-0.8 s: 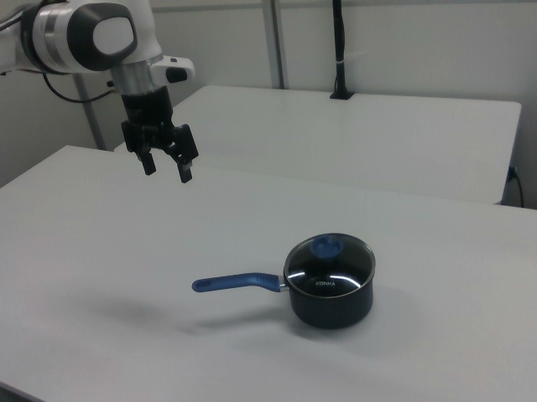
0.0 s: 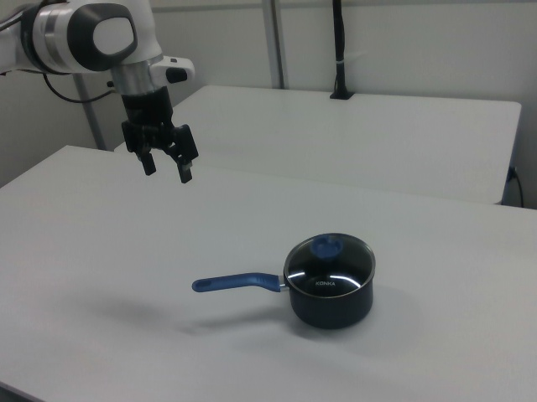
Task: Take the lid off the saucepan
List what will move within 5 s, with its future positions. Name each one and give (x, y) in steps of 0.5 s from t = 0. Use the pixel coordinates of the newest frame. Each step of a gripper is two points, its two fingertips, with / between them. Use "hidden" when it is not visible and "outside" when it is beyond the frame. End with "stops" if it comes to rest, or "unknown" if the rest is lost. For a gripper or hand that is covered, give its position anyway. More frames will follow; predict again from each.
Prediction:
glass lid with blue knob: (329, 264) (329, 264) (329, 264) (329, 264) (329, 264) (329, 264) (329, 264) (326, 262) (297, 243) (267, 224) (223, 223)
gripper: (187, 181)/(154, 174) (196, 183)/(164, 175) (246, 186)/(215, 173) (294, 216)/(265, 199) (321, 236)/(291, 218) (343, 251)/(308, 238) (350, 252)/(314, 240) (347, 256)/(314, 247) (340, 251)/(316, 245) (296, 220)/(273, 217) (238, 206)/(217, 204)

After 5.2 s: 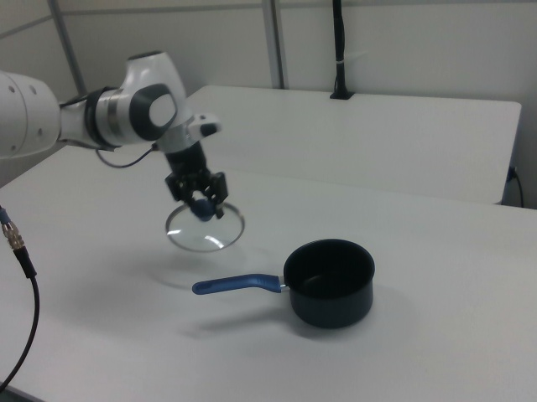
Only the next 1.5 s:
glass lid with blue knob: (205, 225) (195, 242) (186, 259) (179, 272)
gripper: (219, 218)/(200, 217) (188, 256)/(168, 257) (189, 251)/(158, 253) (172, 206)/(141, 205)

